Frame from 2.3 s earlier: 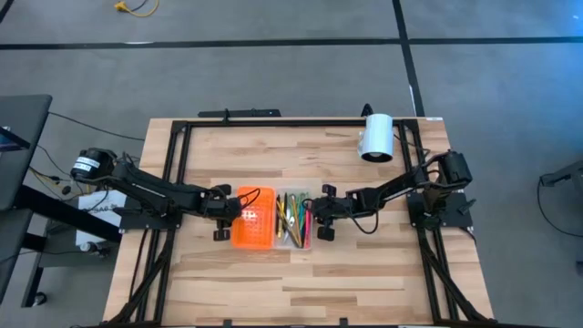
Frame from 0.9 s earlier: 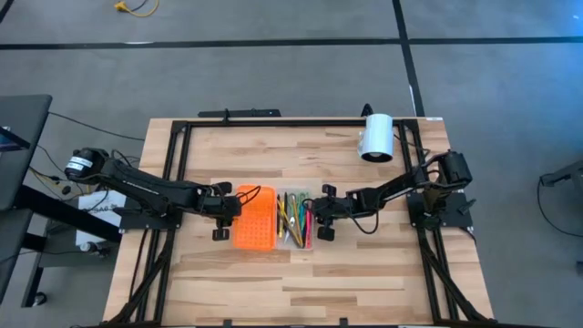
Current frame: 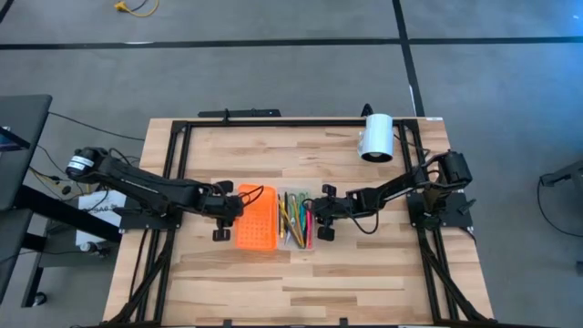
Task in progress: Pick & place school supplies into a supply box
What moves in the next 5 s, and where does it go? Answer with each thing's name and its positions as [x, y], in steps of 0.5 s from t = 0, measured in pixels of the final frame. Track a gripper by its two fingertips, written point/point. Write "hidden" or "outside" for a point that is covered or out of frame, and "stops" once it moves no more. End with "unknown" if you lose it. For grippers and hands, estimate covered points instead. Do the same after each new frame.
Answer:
orange-lidded supply box: [274, 219] [276, 220] [280, 220] [284, 220] [289, 220] [293, 220] stops
robot's left gripper: [240, 211]/[239, 218] [241, 213]/[240, 220] [250, 212]/[249, 219] [259, 213]/[257, 221] [274, 209]/[273, 216] [278, 209]/[277, 216] [281, 210]/[279, 217] [277, 217]/[274, 225] [247, 182]/[247, 191] [229, 175]/[229, 183] [212, 176]/[212, 184]
robot's right gripper: [315, 223]/[315, 219] [317, 223]/[317, 219] [317, 223]/[317, 219] [316, 222]/[316, 219] [316, 222]/[316, 218] [317, 221]/[317, 218] [333, 218]/[333, 214] [335, 218]/[335, 214] [348, 211]/[348, 206] [352, 206]/[352, 201] [360, 189]/[359, 183]

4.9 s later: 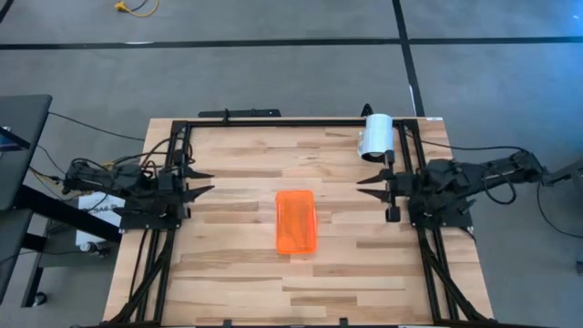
robot's left gripper: [215, 176]/[216, 185] [211, 175]/[212, 183] [218, 167]/[219, 174] [221, 168]/[222, 175] [226, 174]/[227, 181] [228, 185]/[228, 192] stops
robot's right gripper: [356, 190]/[356, 185] [359, 187]/[359, 182] [359, 188]/[358, 183] [368, 186]/[368, 181] [366, 191]/[366, 187] stops

